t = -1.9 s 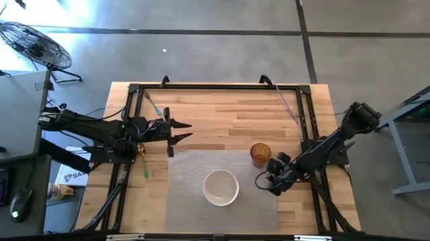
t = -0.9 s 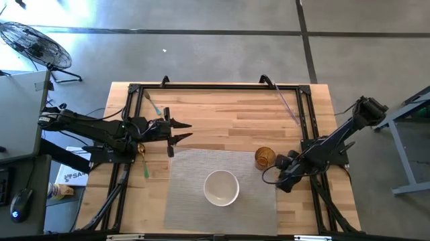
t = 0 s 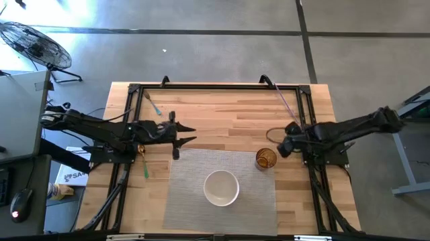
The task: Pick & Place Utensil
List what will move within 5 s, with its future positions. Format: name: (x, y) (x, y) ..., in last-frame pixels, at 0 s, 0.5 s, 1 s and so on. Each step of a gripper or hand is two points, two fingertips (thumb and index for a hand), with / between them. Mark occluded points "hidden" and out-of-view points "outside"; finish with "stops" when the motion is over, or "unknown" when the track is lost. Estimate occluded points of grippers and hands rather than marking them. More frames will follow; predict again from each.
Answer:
purple straw: (286, 104) (286, 104) (286, 104) (286, 104) (286, 104) (284, 105) (280, 106) (280, 106) (285, 104) (270, 107) (258, 135)
robot's left gripper: (196, 130)/(197, 137) (189, 140)/(190, 145) (184, 148)/(186, 153) (181, 153)/(183, 158) (179, 157)/(180, 162) (177, 154)/(179, 159) (179, 149)/(181, 153) (183, 147)/(184, 152) (186, 149)/(187, 154) (178, 152)/(180, 156) (175, 161)/(177, 165)
robot's right gripper: (284, 142)/(289, 138) (279, 110)/(284, 107) (277, 98)/(283, 96) (274, 95)/(279, 93) (273, 95)/(279, 93) (274, 96)/(279, 94) (276, 95)/(280, 94) (275, 95)/(276, 95) (278, 90)/(278, 90) (263, 96)/(263, 96) (252, 130)/(252, 130)

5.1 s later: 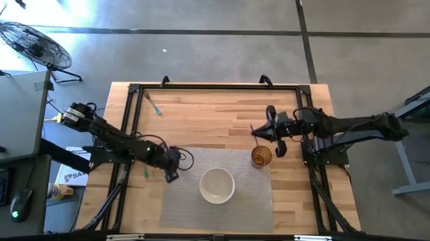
purple straw: (256, 141) (256, 149) (253, 157) (250, 158) stops
gold spoon with green handle: (144, 159) (144, 159) (144, 159) (144, 159) (144, 159) (144, 159) (144, 159) (144, 159) (148, 156) (163, 158) (196, 170)
robot's left gripper: (175, 162)/(176, 167) (177, 165)/(178, 170) (177, 169)/(178, 174) (168, 169)/(169, 174) (147, 167)/(152, 170) (144, 161)/(149, 161) (143, 158)/(148, 158) (146, 155)/(149, 155) (150, 153)/(151, 153) (165, 154)/(165, 154) (198, 171)/(198, 172)
robot's right gripper: (252, 133)/(252, 133) (252, 144)/(252, 143) (265, 143)/(262, 136) (271, 143)/(267, 134) (267, 145)/(264, 136) (267, 146)/(263, 137) (267, 146)/(263, 137) (267, 146)/(263, 137) (266, 146)/(263, 138) (264, 140)/(261, 132) (268, 140)/(266, 133)

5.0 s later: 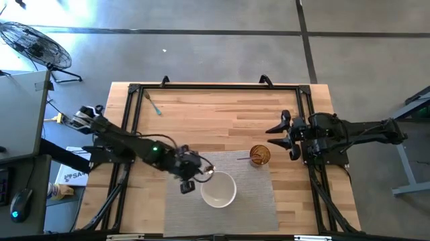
gold spoon with green handle: (196, 170) (209, 184) (212, 187) (213, 188) stops
fork with teal handle: (153, 103) (153, 103) (153, 103) (153, 103) (153, 103) (153, 103) (153, 103) (153, 103) (153, 103) (154, 105) (162, 114)
robot's left gripper: (198, 171)/(198, 172) (213, 184)/(213, 184) (216, 186)/(216, 187) (218, 187)/(218, 188) (218, 185)/(218, 190) (200, 152)/(202, 159) (165, 114)/(171, 115) (151, 106)/(157, 104) (151, 105)/(156, 102) (152, 105)/(154, 104) (158, 114)/(159, 114)

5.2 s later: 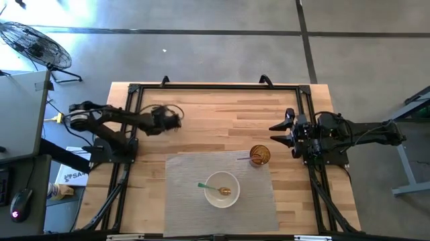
fork with teal handle: (165, 117) (180, 129) (180, 127) (181, 127) (181, 127) (181, 128) (189, 133) (203, 150) (210, 169) (216, 180) (216, 184)
robot's left gripper: (165, 121)/(166, 121) (178, 130)/(179, 131) (180, 129)/(181, 130) (178, 129)/(182, 130) (179, 126)/(184, 127) (182, 126)/(183, 127) (195, 131)/(195, 131) (208, 147)/(208, 148) (218, 170)/(218, 171) (222, 183)/(222, 184) (219, 186)/(219, 187)

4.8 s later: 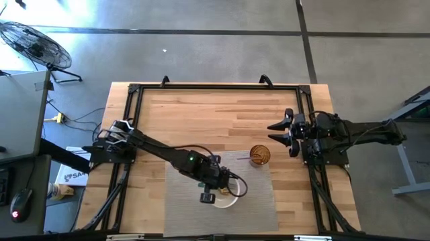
robot's left gripper: (220, 184)/(220, 184) (219, 188)/(219, 188) (219, 186)/(219, 187) (218, 184)/(218, 185) (218, 184)/(218, 186) (219, 178)/(218, 182) (213, 166)/(212, 170) (203, 152)/(203, 156) (194, 135)/(194, 138) (184, 123)/(185, 126) (172, 118)/(173, 121)
robot's right gripper: (268, 136)/(268, 129) (268, 136)/(268, 129) (268, 136)/(268, 129) (268, 136)/(268, 129) (268, 136)/(268, 129) (269, 135)/(268, 128) (269, 138)/(268, 131) (269, 138)/(268, 131) (268, 138)/(267, 131) (268, 137)/(268, 135) (270, 141)/(270, 141)

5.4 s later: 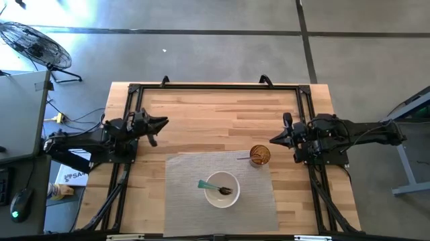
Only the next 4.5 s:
human hand: outside outside outside outside outside outside outside outside (28, 239)/(20, 222) (34, 206)/(21, 191)
robot's left gripper: (168, 118)/(168, 120) (168, 119)/(169, 121) (168, 127)/(168, 128) (169, 132)/(169, 133) (169, 132)/(169, 132) (170, 144)/(170, 145) stops

